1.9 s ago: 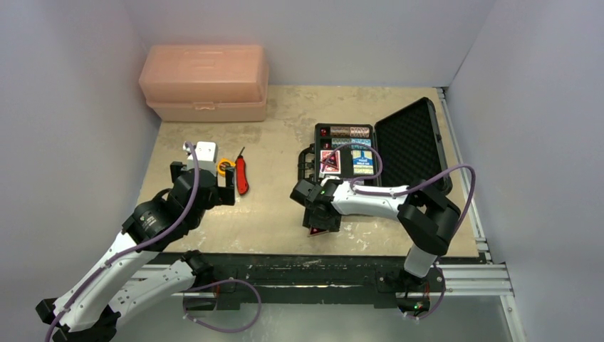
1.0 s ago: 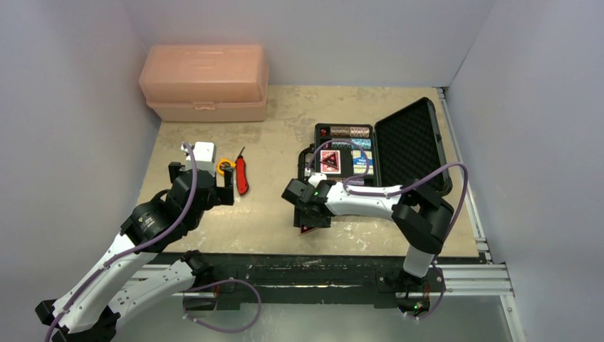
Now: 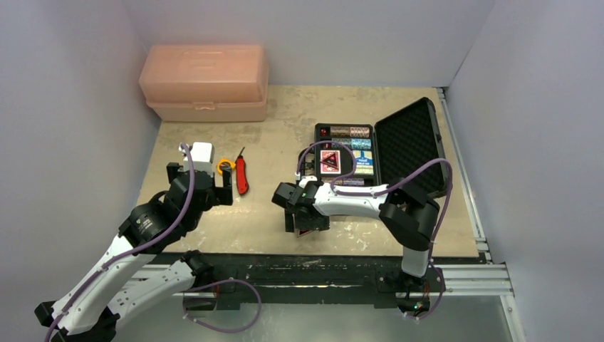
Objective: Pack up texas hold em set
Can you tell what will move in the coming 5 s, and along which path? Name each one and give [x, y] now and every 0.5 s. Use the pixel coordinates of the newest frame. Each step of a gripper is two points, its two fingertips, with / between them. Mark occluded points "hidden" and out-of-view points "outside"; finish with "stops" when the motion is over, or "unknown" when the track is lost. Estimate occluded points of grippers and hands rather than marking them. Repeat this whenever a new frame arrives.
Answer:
red and black triangular button: [305, 230] [305, 230] [305, 230] [304, 230] [296, 222] [291, 217] hidden hidden hidden hidden hidden
robot's right gripper: [295, 230]/[319, 229] [296, 230]/[320, 228] [297, 229]/[319, 227] [298, 229]/[316, 227] [296, 227]/[313, 225] [283, 210]/[301, 206] [300, 186]/[317, 181] [325, 164]/[342, 159] [338, 158]/[356, 154] [341, 156]/[358, 153] [344, 154]/[361, 151]

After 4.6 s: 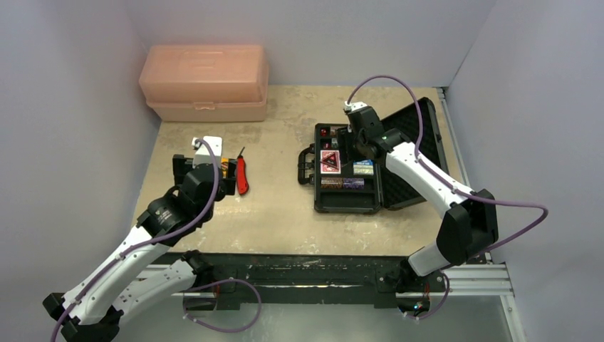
robot's left gripper: [191, 169]/[225, 172] [201, 169]/[233, 175] [204, 170]/[235, 176] [206, 170]/[236, 177] [206, 170]/[237, 177] [207, 170]/[237, 177] [208, 169]/[238, 177] [210, 170]/[240, 178] [213, 170]/[243, 179] stops
robot's right gripper: [342, 156]/[359, 153] [344, 154]/[361, 151] [348, 157]/[365, 155] [355, 163]/[371, 161] [351, 163]/[374, 161] [351, 151]/[377, 150] [361, 103]/[388, 109] [440, 103]/[456, 118] [452, 120]/[462, 133] [447, 142]/[451, 149] [443, 139]/[446, 144]

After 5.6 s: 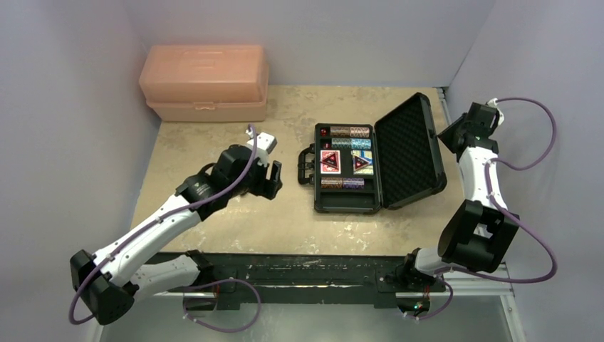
black poker case: [374, 158] [366, 156] [360, 156] [354, 156] [350, 157] [349, 157] [348, 158] [347, 159] [345, 162] stops
robot's left gripper: [263, 176]/[281, 183] [321, 151]/[335, 155] [352, 140]/[365, 142] [360, 140]/[372, 141] [357, 147]/[369, 149] [341, 159]/[353, 160] [326, 161]/[339, 162] [320, 163]/[333, 163] [300, 166]/[312, 166] [282, 164]/[295, 164] [290, 172]/[295, 172]
robot's right gripper: [439, 135]/[443, 139] [423, 131]/[428, 135] [403, 132]/[408, 136] [391, 137]/[395, 140] [387, 137]/[391, 140] [373, 132]/[380, 136] [355, 136]/[364, 139] [348, 140]/[357, 143] [337, 151]/[346, 152] [335, 150]/[344, 152] [340, 140]/[350, 143]

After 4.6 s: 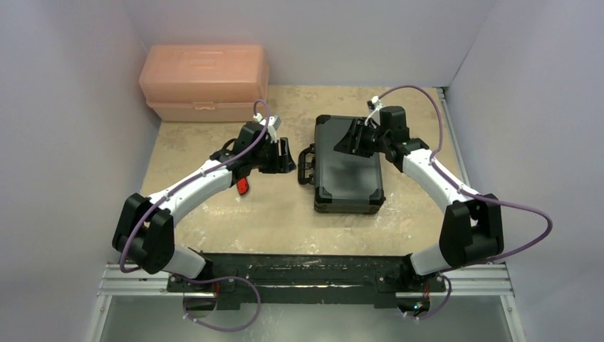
robot's left gripper: [281, 166]/[294, 166] [293, 180]/[297, 181] [301, 197]/[305, 198] [311, 203]/[314, 203] [306, 199]/[310, 199] [285, 175]/[289, 174] [287, 168]/[289, 167] [290, 171]/[290, 170] [294, 169]/[294, 169] [300, 166]/[300, 166] [305, 163]/[306, 163]
robot's right gripper: [335, 148]/[343, 150] [352, 130]/[365, 134] [384, 138]/[395, 144] [376, 136]/[387, 140] [363, 126]/[378, 131] [336, 122]/[351, 125] [325, 142]/[327, 142] [323, 154]/[323, 154] stops

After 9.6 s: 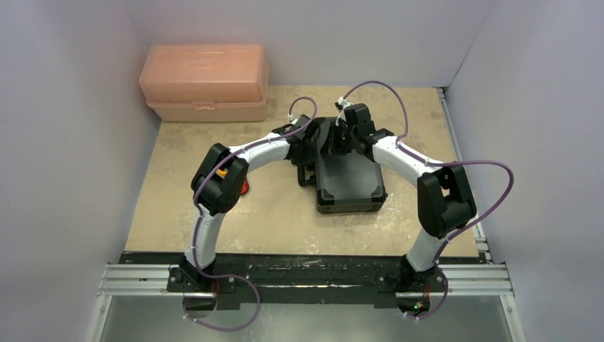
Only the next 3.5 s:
robot's left gripper: [309, 165]/[309, 165] [309, 162]/[309, 162] [306, 167]/[306, 167] [309, 171]/[309, 171] [310, 170]/[310, 170] [298, 150]/[306, 150] [259, 142]/[288, 147] [222, 142]/[254, 149]
robot's right gripper: [322, 152]/[322, 152] [322, 152]/[322, 152] [323, 152]/[323, 152] [323, 152]/[323, 152] [323, 153]/[323, 153] [318, 154]/[338, 153] [324, 128]/[347, 124] [333, 110]/[357, 105]

